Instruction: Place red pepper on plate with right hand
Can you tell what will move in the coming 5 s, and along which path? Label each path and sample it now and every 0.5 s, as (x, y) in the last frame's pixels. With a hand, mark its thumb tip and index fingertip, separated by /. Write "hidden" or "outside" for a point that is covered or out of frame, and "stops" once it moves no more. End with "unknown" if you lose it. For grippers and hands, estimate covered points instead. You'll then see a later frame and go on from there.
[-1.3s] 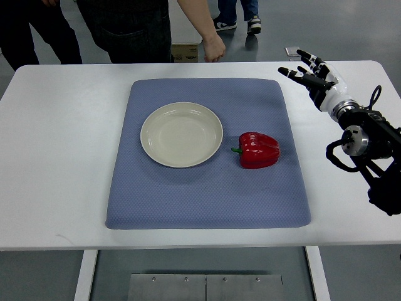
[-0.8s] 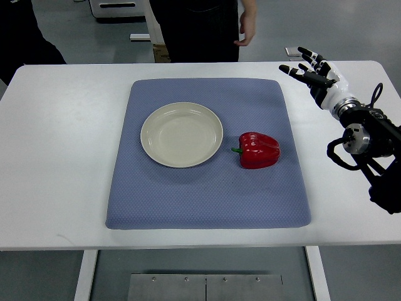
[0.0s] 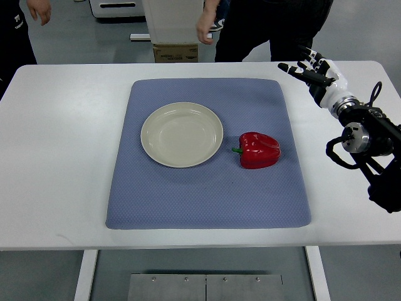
right robot hand: (278, 65)/(297, 46) (279, 66)/(298, 48) (275, 63)/(293, 43) (262, 96)/(268, 64) (249, 128)/(243, 86) (246, 147)/(230, 106) (251, 160)/(232, 121) (257, 166)/(238, 129) (256, 165)/(238, 130) (257, 167)/(238, 134) (254, 160)/(238, 128)

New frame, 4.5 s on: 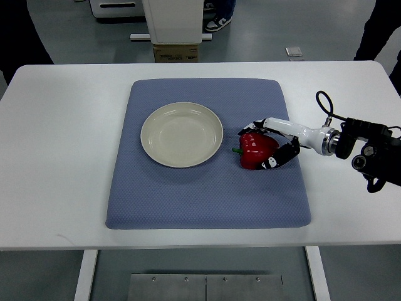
red bell pepper: (258, 151) (258, 145) (239, 116) (187, 111) (189, 116) (186, 121) (184, 126) (182, 131) (183, 132) stops
right robot hand: (258, 167)/(238, 134) (254, 159)/(238, 128) (233, 132)/(220, 99) (181, 126)/(169, 93) (182, 130)/(173, 99) (180, 135)/(170, 104) (177, 140)/(167, 109) (178, 140)/(170, 108) (196, 117)/(193, 84) (213, 94)/(217, 61) (224, 80)/(231, 46)

